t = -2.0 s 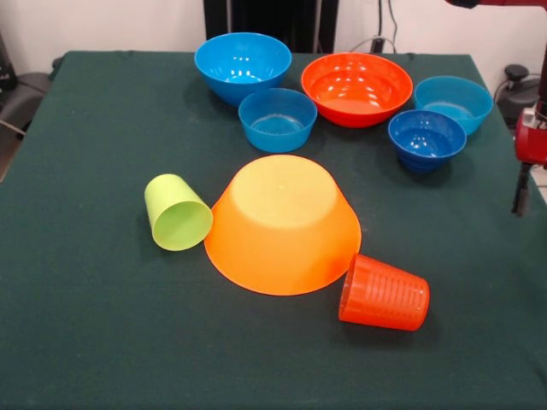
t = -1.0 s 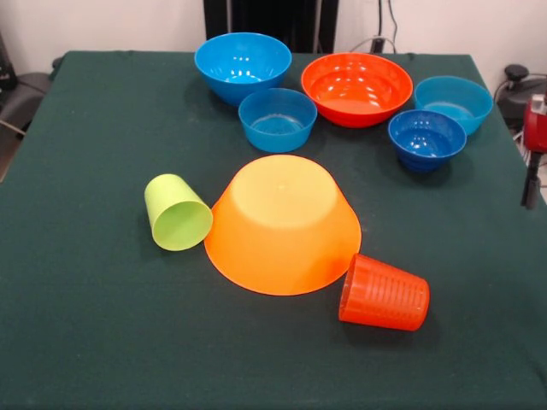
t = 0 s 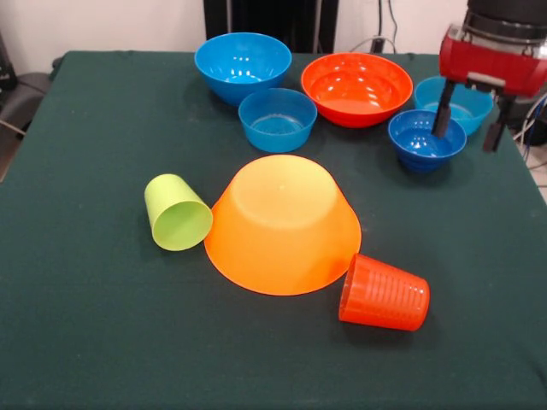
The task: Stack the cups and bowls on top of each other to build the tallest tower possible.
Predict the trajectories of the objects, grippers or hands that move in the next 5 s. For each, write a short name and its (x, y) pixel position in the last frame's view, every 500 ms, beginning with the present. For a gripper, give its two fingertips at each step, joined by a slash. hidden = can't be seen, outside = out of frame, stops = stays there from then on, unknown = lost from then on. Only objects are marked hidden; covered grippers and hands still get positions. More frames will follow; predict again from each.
gripper: (487, 144)/(449, 133) (489, 95)/(452, 82) (468, 47)/(440, 32) (375, 45)/(357, 28) (326, 53)/(312, 35) (327, 58)/(314, 40) (331, 57)/(318, 39) (341, 63)/(328, 45) (334, 73)/(323, 55) (328, 80)/(317, 61) (328, 86)/(319, 66)

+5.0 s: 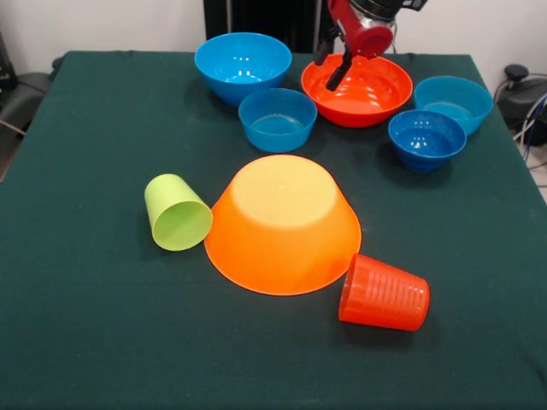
gripper: (328, 86)/(319, 66) (338, 94)/(331, 75) (355, 110)/(348, 92) (353, 133)/(346, 116) (349, 140)/(342, 123) (348, 140)/(341, 123) (381, 126)/(371, 109) (407, 116)/(395, 100) (377, 119)/(368, 103) (341, 118)/(334, 101) (346, 116)/(339, 99)

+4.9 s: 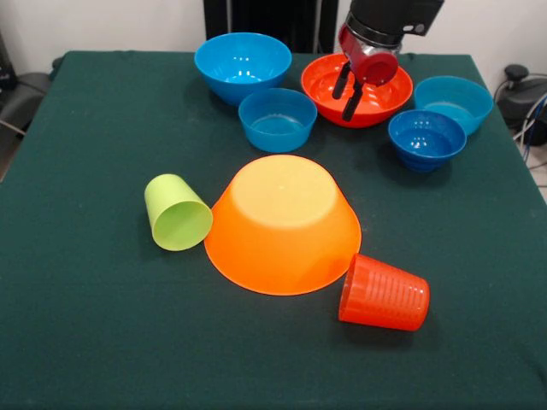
red bowl: (356, 90) (356, 90) (356, 90) (357, 87) (349, 81) (317, 67) (319, 70) (334, 75) (357, 72) (351, 67) (325, 52)
large blue bowl: (243, 68) (243, 68) (243, 68) (243, 68) (243, 68) (219, 69) stops
translucent blue bowl: (278, 120) (278, 120) (278, 120) (273, 121) (270, 122) (267, 124) (264, 127) stops
gripper: (343, 117)/(336, 100) (357, 116)/(349, 99) (350, 126)/(341, 110) (328, 132)/(321, 116) (325, 131)/(318, 117) (324, 122)/(322, 118) (331, 115)/(330, 113) (352, 92)/(352, 92) (376, 76)/(376, 76) (367, 72)/(367, 72) (335, 53)/(335, 53)

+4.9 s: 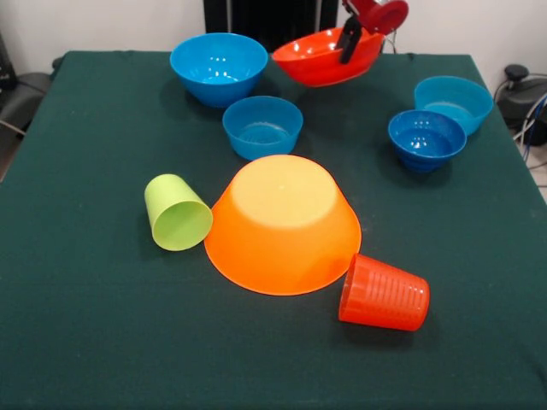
red bowl: (328, 56) (312, 33) (296, 26) (277, 61) (257, 79) (246, 95) (244, 110) (250, 115) (257, 122) (258, 129) (255, 136)
gripper: (344, 63)/(344, 63) (323, 32)/(323, 32) (313, 30)/(313, 30) (299, 69)/(299, 69) (278, 99)/(278, 99) (263, 119)/(263, 119) (263, 137)/(263, 137) (271, 145)/(271, 145) (280, 149)/(280, 149) (289, 172)/(289, 172) (285, 179)/(285, 179)

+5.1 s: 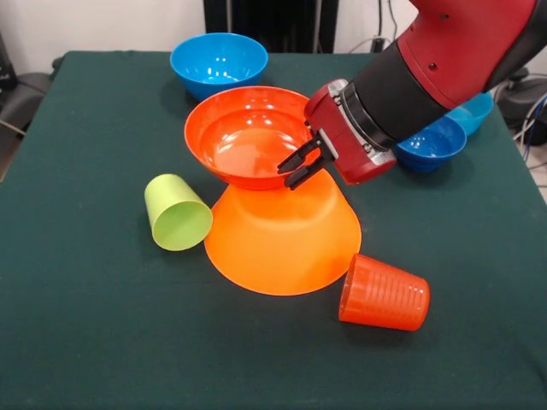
red bowl: (254, 138) (256, 142) (260, 141) (263, 141) (269, 143) (276, 140) (283, 128) (281, 121) (270, 126) (265, 127) (271, 133)
gripper: (286, 181)/(286, 181) (291, 186)/(291, 186) (298, 187)/(298, 187) (298, 187)/(298, 187) (300, 185)/(300, 185) (302, 177)/(302, 177) (308, 163)/(308, 163) (306, 158)/(306, 158) (294, 164)/(294, 164) (289, 164)/(289, 164) (298, 171)/(298, 171)

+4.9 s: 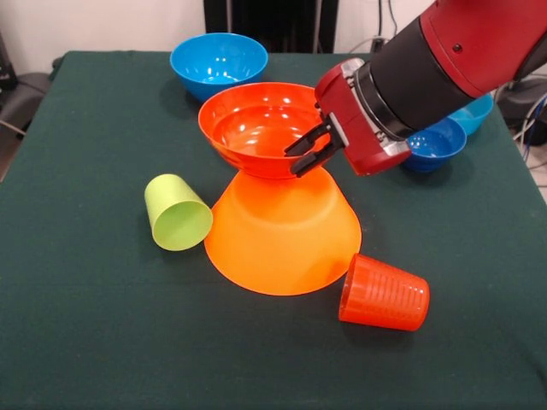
red bowl: (268, 130) (286, 145) (286, 152) (284, 155) (270, 165) (256, 163) (252, 162) (253, 162) (254, 162) (258, 159) (265, 155)
gripper: (296, 169)/(296, 169) (316, 187)/(316, 187) (317, 194)/(317, 194) (314, 196)/(314, 196) (299, 211)/(299, 211) (286, 211)/(286, 211) (287, 211)/(287, 211) (289, 211)/(289, 211) (290, 211)/(290, 211) (294, 206)/(294, 206) (299, 199)/(299, 199)

